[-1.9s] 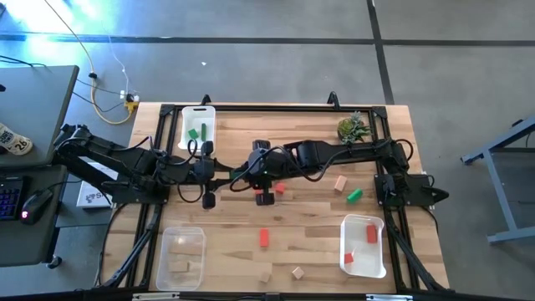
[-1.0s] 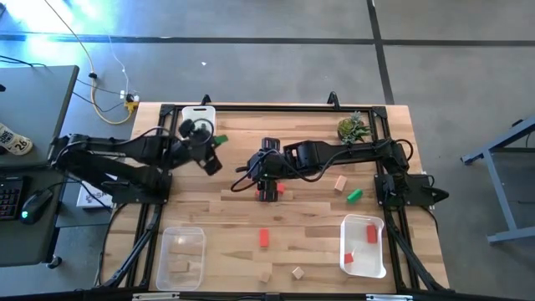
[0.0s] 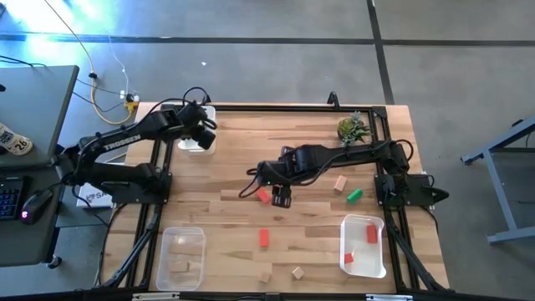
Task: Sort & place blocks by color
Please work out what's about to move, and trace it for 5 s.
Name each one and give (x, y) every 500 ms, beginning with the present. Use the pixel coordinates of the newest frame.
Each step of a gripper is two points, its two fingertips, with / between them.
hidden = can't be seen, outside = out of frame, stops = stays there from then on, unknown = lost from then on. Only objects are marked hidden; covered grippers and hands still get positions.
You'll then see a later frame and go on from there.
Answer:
robot's left gripper: (196, 128)/(200, 130) (194, 126)/(200, 130) (198, 130)/(205, 134) (203, 132)/(209, 137) (208, 141)/(213, 146) stops
robot's right gripper: (276, 188)/(279, 173) (288, 193)/(291, 180) (281, 193)/(284, 180) (276, 189)/(279, 177) (277, 191)/(280, 179) (277, 192)/(281, 181) (281, 190)/(282, 186) (287, 201)/(288, 196) (309, 204)/(312, 199) (336, 206)/(340, 202) (348, 223)/(353, 219)

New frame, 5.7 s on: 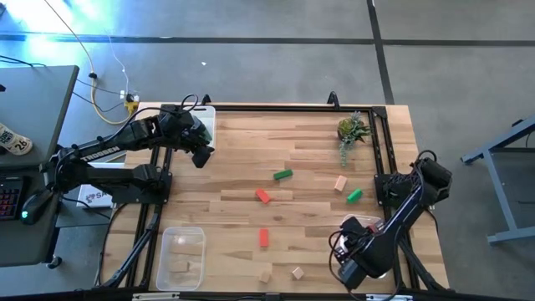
robot's left gripper: (210, 144)/(214, 150) (210, 144)/(214, 150) (210, 144)/(214, 150) (210, 144)/(214, 150) (216, 145)/(219, 152) (231, 154)/(230, 164) (244, 153)/(242, 167) (257, 176)/(253, 188) (264, 183)/(258, 195) (266, 188)/(260, 199) (266, 190)/(260, 200)
robot's right gripper: (355, 240)/(360, 237) (355, 236)/(366, 230) (340, 219)/(351, 212) (328, 198)/(339, 191) (310, 183)/(318, 173) (306, 172)/(314, 162) (306, 171)/(314, 161) stops

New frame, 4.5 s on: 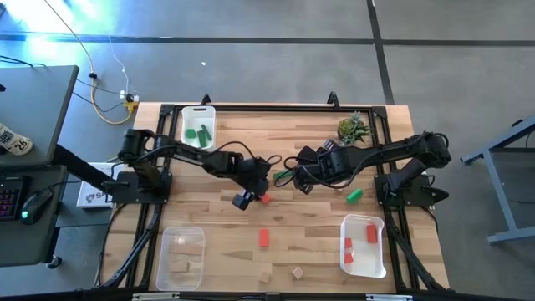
long red block: (262, 196) (262, 196) (263, 196) (264, 196) hidden (280, 179) (282, 177) hidden hidden hidden hidden
robot's left gripper: (266, 188)/(260, 199) (266, 190)/(260, 200) (263, 194)/(259, 200) (264, 192)/(262, 197) (275, 178)/(273, 183) (288, 176)/(287, 181) (291, 170)/(291, 176) (291, 169)/(291, 178) (288, 167)/(289, 178) (287, 172)/(288, 183) (283, 184)/(283, 196)
robot's right gripper: (304, 168)/(312, 158) (304, 168)/(312, 158) (303, 168)/(311, 158) (299, 175)/(307, 166) (286, 184)/(293, 175) (286, 180)/(293, 171) (287, 178)/(293, 172) (290, 176)/(291, 174) (310, 183)/(311, 182) (333, 200)/(335, 199) (353, 221)/(355, 220)

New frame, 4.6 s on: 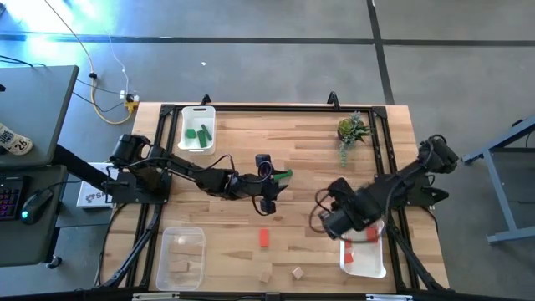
robot's left gripper: (286, 173)/(287, 185) (282, 184)/(282, 196) (282, 185)/(282, 196) (281, 185)/(280, 197) (276, 186)/(275, 197) (265, 183)/(265, 195) (243, 189)/(245, 201) (239, 195)/(240, 207) stops
robot's right gripper: (338, 204)/(340, 202) (355, 225)/(357, 225) (362, 244)/(365, 243) (356, 245)/(361, 243) (352, 241)/(363, 238) (327, 235)/(336, 229) (304, 245)/(307, 234) (299, 258)/(296, 245) (300, 272)/(295, 260) (300, 279)/(295, 268) (299, 279)/(294, 269)

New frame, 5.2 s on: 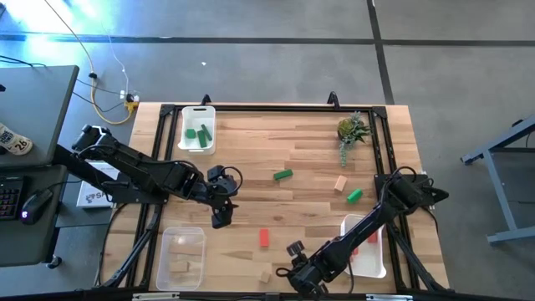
plain wooden cube: hidden hidden hidden (280, 222) (279, 201) (274, 191) (272, 187) (272, 180) (276, 169) (273, 161) (273, 158)
robot's left gripper: (236, 195)/(238, 206) (237, 195)/(238, 206) (250, 196)/(249, 208) (263, 195)/(261, 209) (271, 184)/(271, 199) (272, 173)/(273, 189) (271, 170)/(271, 187) (272, 162)/(273, 179) (273, 149)/(276, 164) stops
robot's right gripper: (298, 278)/(295, 271) (288, 272)/(286, 266) (277, 254)/(276, 247) (272, 226)/(273, 218) (280, 200)/(281, 192) (269, 197)/(268, 189) (270, 192)/(270, 183) (270, 185)/(269, 177) (272, 173)/(272, 165) (271, 166)/(270, 157) (271, 162)/(271, 154)

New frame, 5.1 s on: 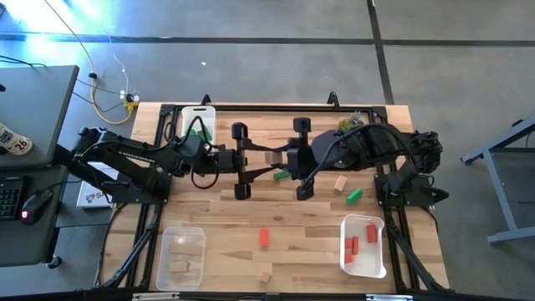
plain wooden cube: (273, 157) (274, 157) (275, 156) (274, 161) (261, 183) (229, 210) hidden hidden hidden hidden hidden
robot's left gripper: (275, 151)/(276, 167) (276, 156)/(276, 164) (276, 156)/(277, 164) (276, 153)/(277, 160) (264, 178)/(264, 185) (233, 204)/(233, 211) (203, 226)/(202, 233) (188, 243)/(188, 250) (182, 247)/(181, 256) (179, 248)/(179, 258) (184, 244)/(183, 257)
robot's right gripper: (271, 164)/(271, 155) (272, 166)/(271, 158) (271, 169)/(271, 157) (271, 167)/(271, 150) (274, 168)/(275, 151) (276, 169)/(279, 153) (278, 159)/(282, 144) (289, 153)/(294, 139) (298, 146)/(304, 134) (290, 145)/(295, 133) (285, 157)/(285, 145)

